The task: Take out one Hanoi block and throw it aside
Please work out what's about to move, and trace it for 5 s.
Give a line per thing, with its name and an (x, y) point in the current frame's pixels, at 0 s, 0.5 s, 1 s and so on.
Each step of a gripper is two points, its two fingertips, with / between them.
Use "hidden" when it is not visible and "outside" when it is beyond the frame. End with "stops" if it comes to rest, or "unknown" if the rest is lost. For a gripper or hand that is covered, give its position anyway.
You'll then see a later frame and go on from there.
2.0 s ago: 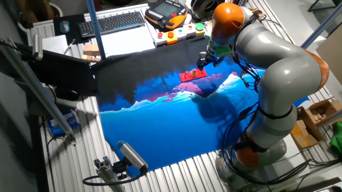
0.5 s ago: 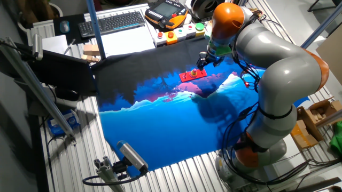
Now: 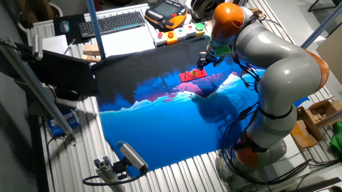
gripper: (200, 69)/(214, 65) (200, 69)/(214, 65) (202, 69)/(211, 67) (204, 68)/(207, 68) (204, 68)/(204, 68) (201, 67)/(201, 67) (201, 66)/(201, 66) stops

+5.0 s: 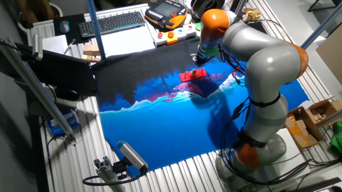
gripper: (199, 65)/(199, 65) (198, 66)/(198, 66) (195, 67)/(198, 67) (192, 69)/(198, 67) (192, 70)/(198, 68) (191, 70)/(197, 69) (192, 71)/(197, 70) (193, 70)/(196, 70) (193, 70)/(195, 70) (194, 69)/(196, 69) (197, 67)/(199, 66)

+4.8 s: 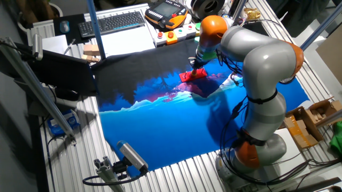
small pale Hanoi ring: (194, 68) (200, 65) (208, 66) (211, 68) (211, 71) (210, 72) (210, 74) stops
gripper: (195, 68)/(197, 67) (201, 65)/(203, 64) (208, 65)/(210, 65) (212, 68)/(214, 68) (211, 70)/(213, 70) (210, 72)/(212, 71) (210, 73)/(212, 73) (210, 74)/(212, 74) (211, 74)/(211, 74) (212, 69)/(212, 69) (211, 65)/(211, 65)

